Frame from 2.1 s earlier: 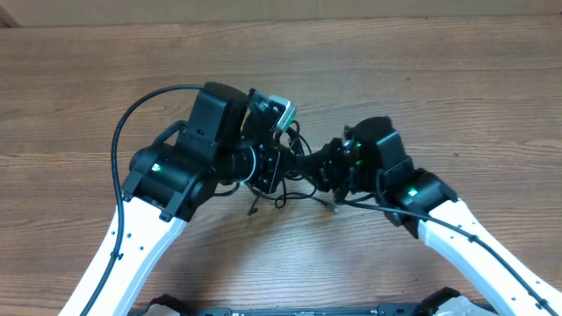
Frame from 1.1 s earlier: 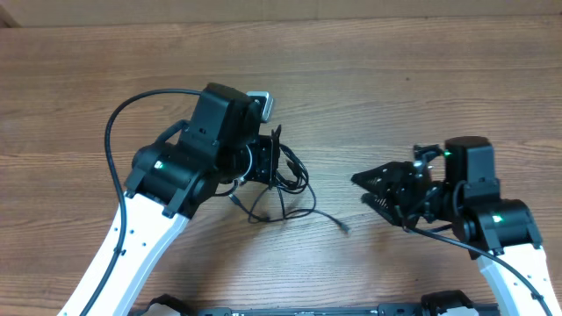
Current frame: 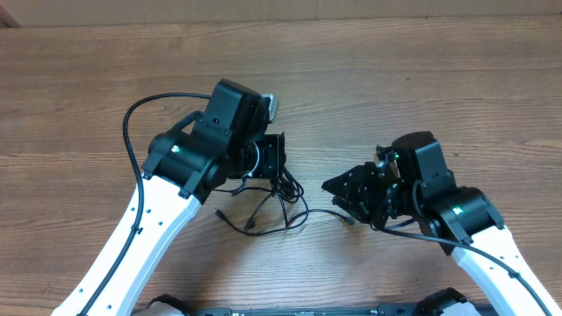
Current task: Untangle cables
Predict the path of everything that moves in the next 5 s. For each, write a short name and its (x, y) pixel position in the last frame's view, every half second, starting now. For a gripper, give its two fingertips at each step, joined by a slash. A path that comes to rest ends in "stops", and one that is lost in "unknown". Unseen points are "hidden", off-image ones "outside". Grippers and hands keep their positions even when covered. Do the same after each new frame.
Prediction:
tangled black cables: (278, 198) (278, 198) (278, 198) (280, 195) (291, 187) (304, 187) (308, 182) (304, 185) (297, 190) stops
robot's left gripper: (282, 157)/(283, 157) (283, 156)/(283, 156) (283, 156)/(283, 156) (283, 157)/(283, 157) (262, 157)/(262, 157) (270, 161)/(270, 161) (280, 151)/(280, 151) (294, 150)/(294, 150) stops
robot's right gripper: (325, 188)/(333, 198) (301, 192)/(309, 204) (290, 187)/(297, 202) (289, 184)/(289, 184) (308, 164)/(308, 164) (307, 168)/(307, 168) (332, 190)/(332, 190) (327, 191)/(342, 202) (316, 181)/(325, 198) (285, 182)/(292, 197) (282, 183)/(283, 183)

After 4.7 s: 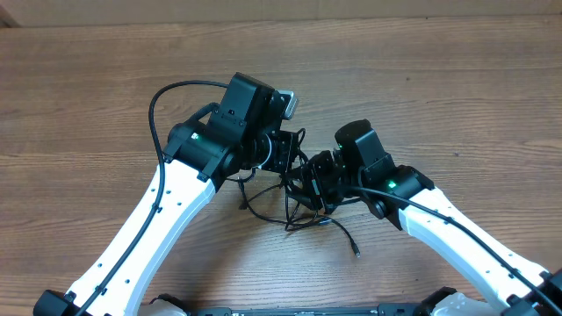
tangled black cables: (296, 190) (295, 188) (298, 191) (291, 196) (285, 198) (287, 199) (287, 199) (286, 199) (286, 199) (285, 199) (294, 192)
robot's left gripper: (294, 151)/(294, 151) (294, 152)/(294, 152) (280, 156)/(280, 156) (269, 154)/(270, 154) stops
robot's right gripper: (282, 178)/(287, 191) (283, 182)/(283, 182) (340, 142)/(340, 142) (362, 151)/(363, 163) (323, 171)/(335, 193) (275, 161)/(279, 170) (268, 174)/(274, 184) (299, 168)/(305, 180) (272, 176)/(282, 192) (264, 176)/(272, 189) (267, 182)/(267, 182)

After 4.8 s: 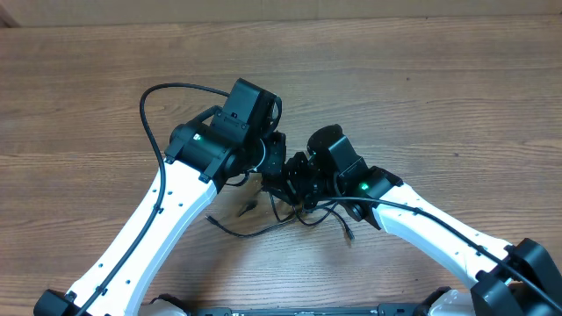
tangled black cables: (284, 199) (309, 181) (334, 163) (344, 182) (318, 199) (318, 199) (316, 199) (316, 199) (316, 200) (316, 200) (309, 189)
robot's left gripper: (274, 153)/(274, 153) (255, 163)/(255, 163) (270, 163)/(270, 163) (282, 187)/(282, 187) (249, 190)/(252, 189) (257, 176)/(290, 167) (216, 223)/(253, 204) (218, 136)/(260, 116) (274, 172)/(300, 160) (270, 194)/(286, 185) (267, 159)/(267, 158)
robot's right gripper: (265, 184)/(266, 186) (302, 156)/(302, 156) (361, 134)/(361, 134) (353, 112)/(353, 112) (347, 149)/(349, 152) (366, 175)/(373, 180) (368, 176)/(378, 182) (370, 176)/(381, 183) (371, 180)/(382, 187) (376, 181)/(390, 189) (377, 187)/(388, 194)

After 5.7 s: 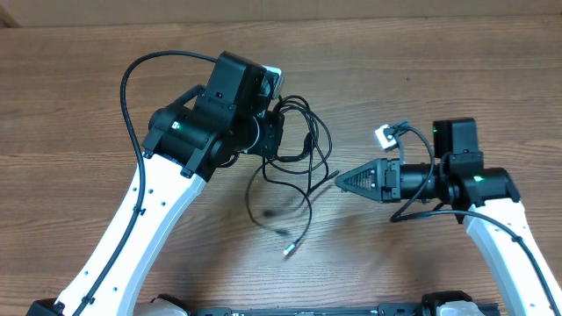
tangled black cables: (292, 163) (291, 162) (297, 172) (281, 156) (272, 147) (257, 142) (244, 148) (257, 155) (267, 160) (263, 167) (276, 179)
robot's left gripper: (271, 127)/(271, 127) (274, 134)/(274, 134) (293, 151)/(293, 151) (261, 121)/(261, 122) (252, 115)/(252, 115) (240, 110)/(240, 110) (238, 129)/(238, 129) (252, 135)/(252, 135) (262, 140)/(263, 140) (256, 147)/(256, 147) (271, 159)/(271, 159)
robot's right gripper: (337, 183)/(341, 184) (310, 159)/(321, 167) (307, 157)/(308, 158) (282, 152)/(282, 152) (281, 174)/(281, 173) (301, 198)/(317, 197) (297, 186)/(321, 185) (277, 167)/(290, 154) (286, 156)/(299, 148) (295, 148)/(308, 139) (306, 131)/(322, 124)

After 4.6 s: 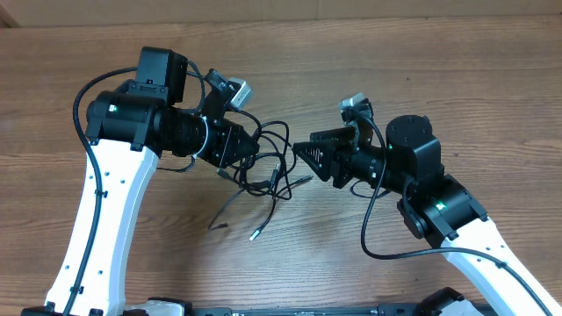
tangled black cables: (263, 169) (279, 182) (278, 175) (276, 166) (276, 158) (272, 161) (258, 161) (242, 149) (246, 146) (263, 149) (279, 151)
robot's left gripper: (256, 147)/(256, 147) (276, 162)/(277, 163) (279, 153)/(279, 153) (268, 146)/(269, 146) (272, 135)/(273, 135) (278, 137)/(278, 137) (228, 136)/(228, 135) (209, 121)/(210, 120) (228, 121)/(228, 121) (265, 131)/(265, 131) (275, 136)/(276, 136)
robot's right gripper: (297, 145)/(311, 137) (307, 130)/(323, 123) (313, 146)/(328, 141) (317, 163)/(328, 161) (295, 180)/(305, 189) (273, 163)/(273, 163) (269, 166)/(269, 166) (269, 200)/(269, 200) (276, 191)/(287, 193) (280, 177)/(294, 178) (284, 177)/(291, 180)

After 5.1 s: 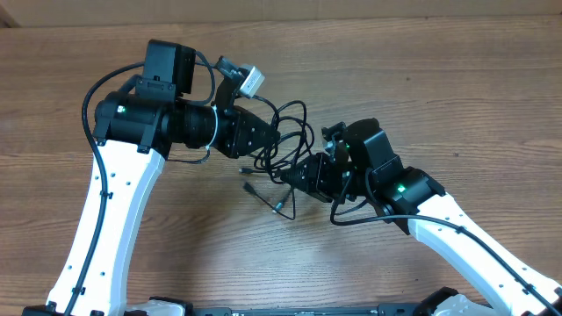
tangled black cables: (280, 150) (300, 147) (281, 174) (280, 164) (279, 162) (279, 162) (281, 157) (282, 147) (270, 144) (264, 161) (265, 186)
robot's left gripper: (278, 133)/(278, 133) (282, 125)/(282, 125) (245, 133)/(261, 133) (239, 136)/(264, 134) (244, 101)/(277, 113) (276, 117)/(291, 141) (280, 112)/(290, 132) (276, 116)/(276, 116) (253, 81)/(254, 81) (236, 121)/(237, 121) (230, 163)/(231, 163)
robot's right gripper: (285, 178)/(292, 182) (322, 198)/(332, 204) (329, 200)/(342, 207) (313, 200)/(335, 209) (306, 202)/(344, 214) (306, 202)/(344, 214) (306, 202)/(344, 214) (306, 202)/(344, 214) (306, 202)/(344, 214) (306, 202)/(344, 214) (299, 189)/(335, 200)

